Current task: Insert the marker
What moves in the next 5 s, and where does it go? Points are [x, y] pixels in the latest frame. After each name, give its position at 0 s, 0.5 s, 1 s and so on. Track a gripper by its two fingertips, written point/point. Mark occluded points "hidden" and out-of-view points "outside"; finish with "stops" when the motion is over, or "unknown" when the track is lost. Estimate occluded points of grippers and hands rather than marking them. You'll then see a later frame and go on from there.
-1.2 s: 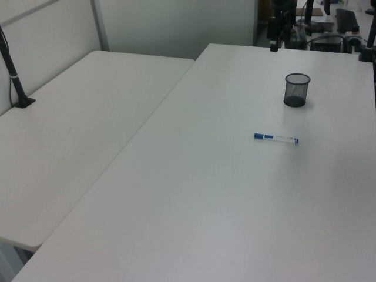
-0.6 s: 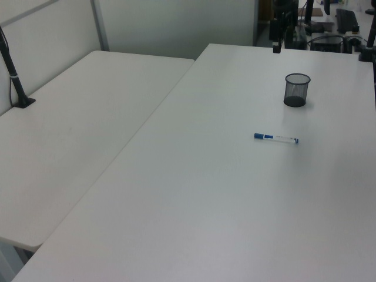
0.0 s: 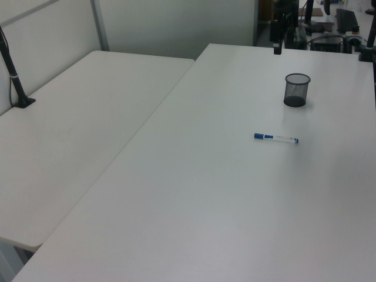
blue and white marker: [276, 138] [276, 138] [276, 138] [276, 139] [275, 142] [268, 117] [269, 82] [277, 62] [282, 56] [283, 57] [286, 68]
gripper: [289, 45]/[278, 55] [287, 49]/[276, 60] [277, 91]/[272, 104] [273, 128]/[269, 142] [267, 141]/[265, 145] [256, 123]/[254, 127] [262, 76]/[259, 79] [272, 55]/[269, 57] [275, 51]/[272, 54] [278, 52]/[275, 54] [281, 64]/[278, 66]

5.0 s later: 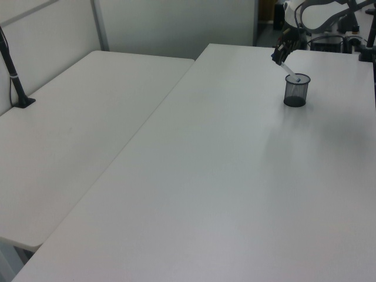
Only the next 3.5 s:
blue and white marker: [286, 68] [288, 75] [294, 82] [296, 85] stops
gripper: [280, 64]/[277, 66] [282, 72]/[279, 74] [286, 70]/[280, 76] [290, 62]/[279, 72] [288, 40]/[277, 49] [287, 37]/[279, 46] [284, 39]/[277, 48] [281, 44]/[274, 54]

